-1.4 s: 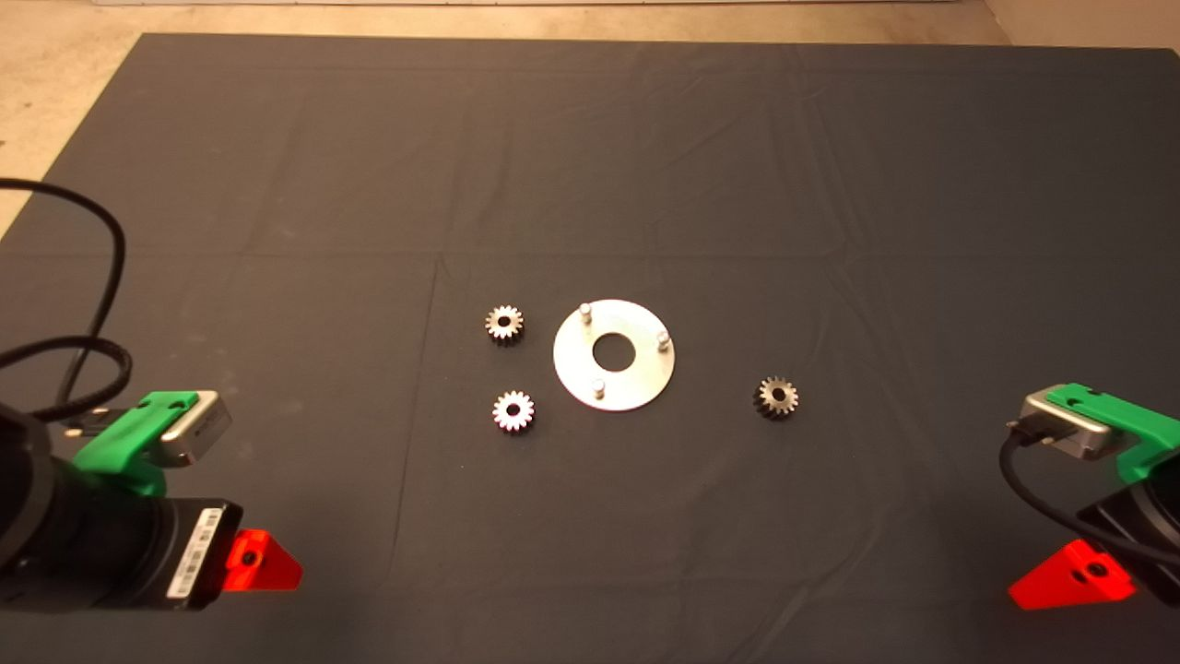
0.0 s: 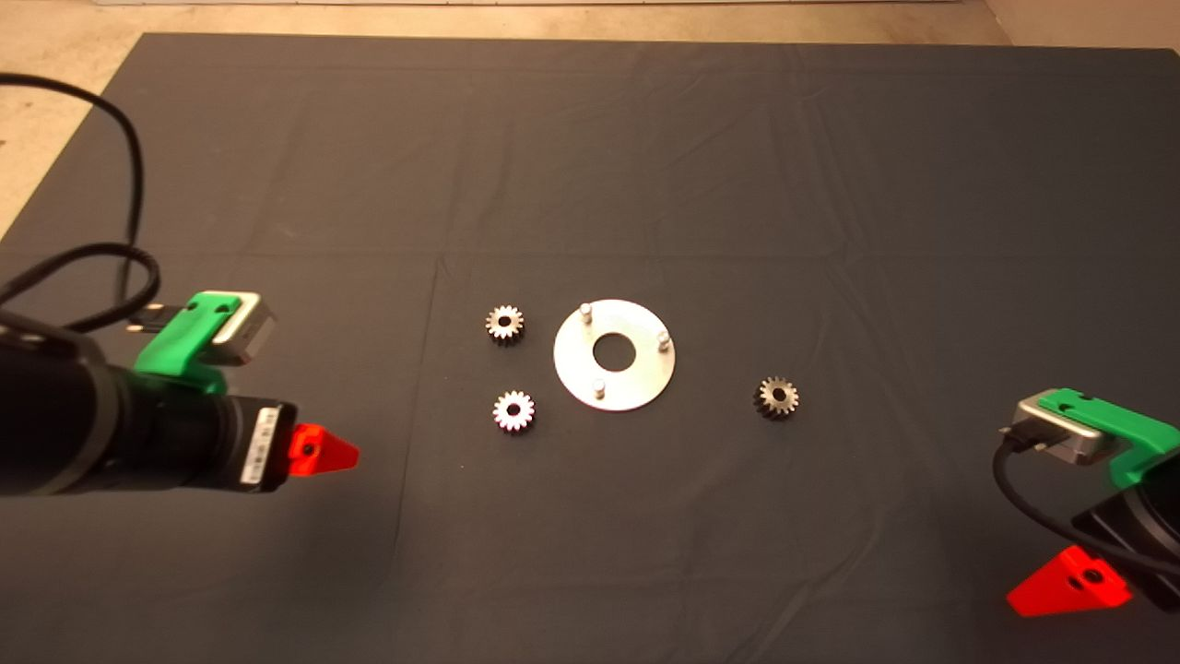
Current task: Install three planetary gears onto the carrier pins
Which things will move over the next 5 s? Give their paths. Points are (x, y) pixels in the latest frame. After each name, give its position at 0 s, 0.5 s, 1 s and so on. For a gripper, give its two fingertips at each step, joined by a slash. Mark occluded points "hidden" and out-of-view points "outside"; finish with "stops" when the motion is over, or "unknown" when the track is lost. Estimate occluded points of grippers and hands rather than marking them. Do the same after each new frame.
robot's left gripper: (237, 448)/(348, 452) (321, 391)/(418, 392) (383, 374)/(473, 375) (393, 354)/(479, 355) (444, 348)/(525, 356) (455, 346)/(532, 357) (472, 338)/(547, 350) (465, 331)/(539, 343) (466, 326)/(539, 337) (474, 325)/(543, 336) (486, 324)/(548, 335)

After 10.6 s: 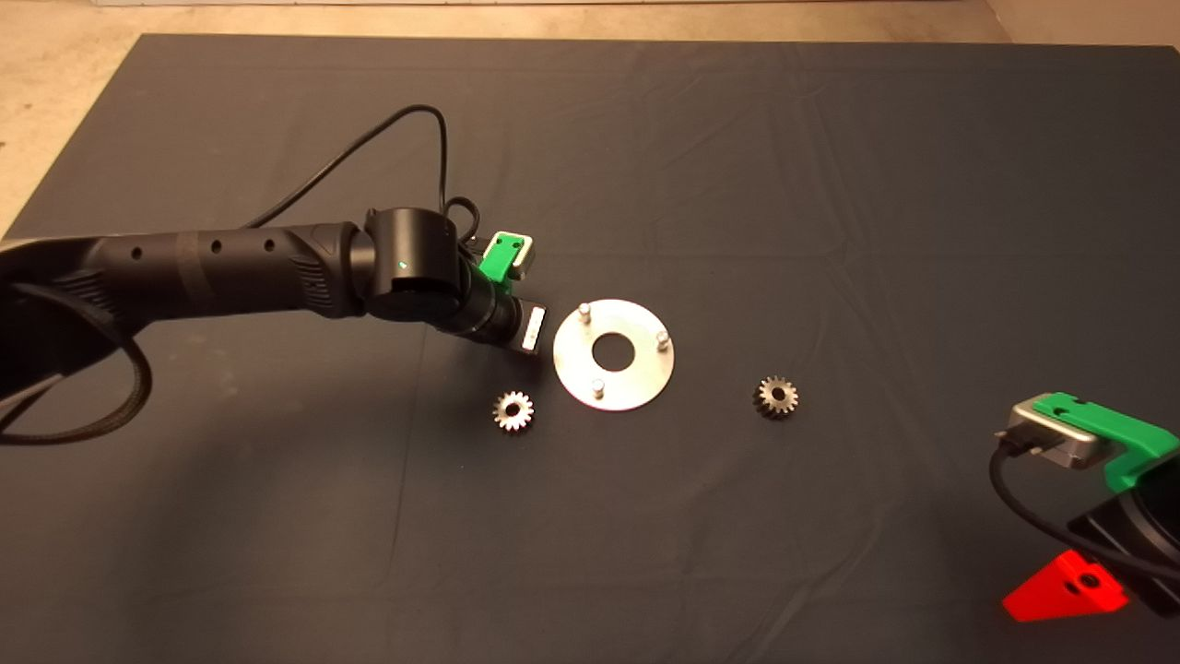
robot's left gripper: (507, 333)/(528, 338) (505, 321)/(526, 326) (512, 308)/(534, 314) (539, 319)/(561, 325) (558, 305)/(580, 311) (559, 305)/(581, 310) (558, 306)/(580, 311) (567, 307)/(589, 313) stops

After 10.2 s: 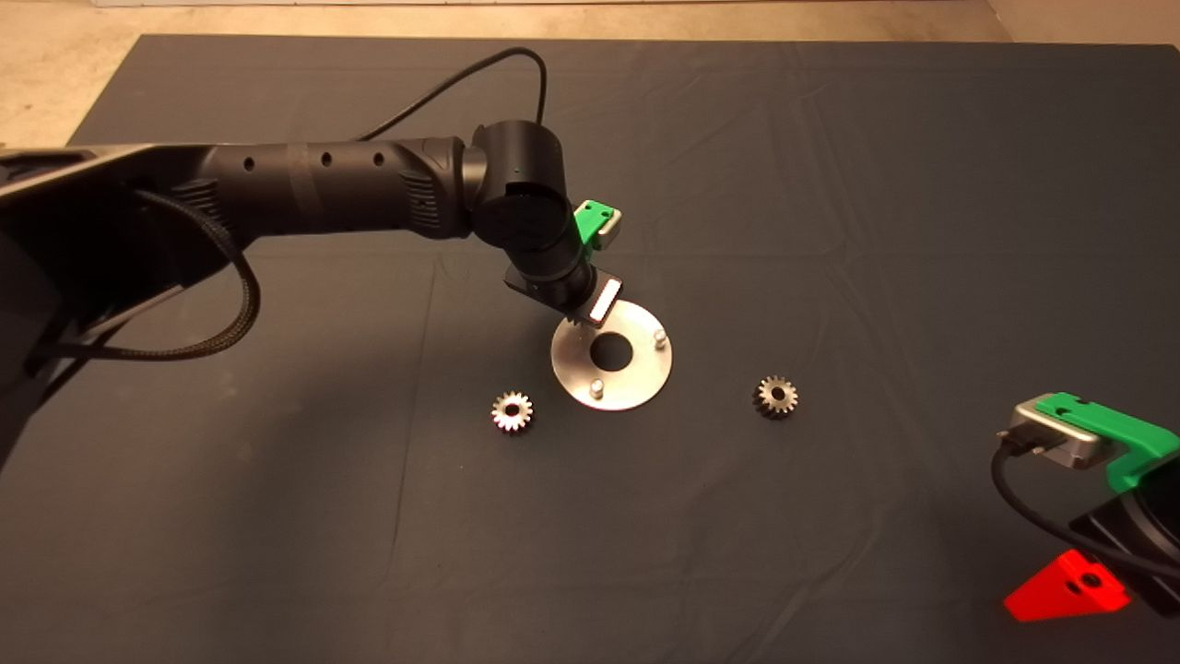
robot's left gripper: (569, 310)/(589, 318) (563, 308)/(588, 318) (508, 274)/(546, 286) (454, 331)/(503, 343) (452, 354)/(507, 367) (455, 363)/(509, 373) (463, 364)/(517, 373) (459, 381)/(519, 390) (473, 395)/(541, 406) (482, 438)/(547, 450) (486, 436)/(550, 449)

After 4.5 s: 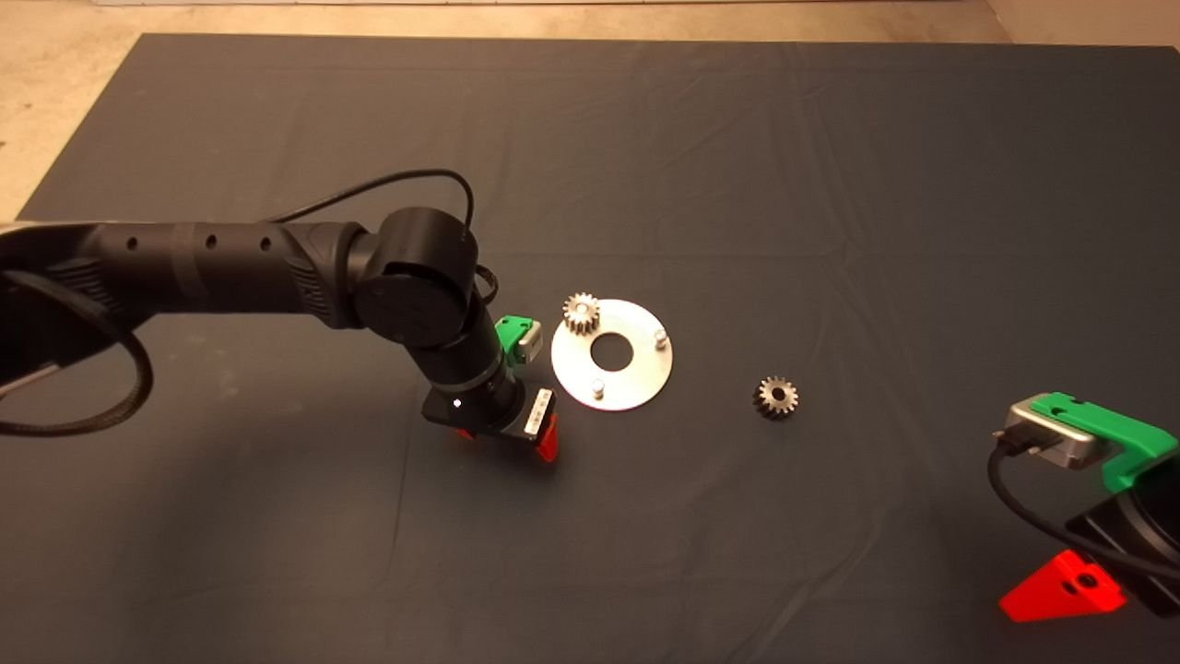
robot's left gripper: (482, 440)/(547, 452) (488, 434)/(551, 447) (494, 422)/(555, 436) (493, 418)/(553, 432) (496, 417)/(548, 429) (499, 416)/(542, 426) (502, 417)/(537, 425) (504, 418)/(534, 424) (506, 418)/(532, 424) (506, 419)/(530, 425) (500, 415)/(523, 422)

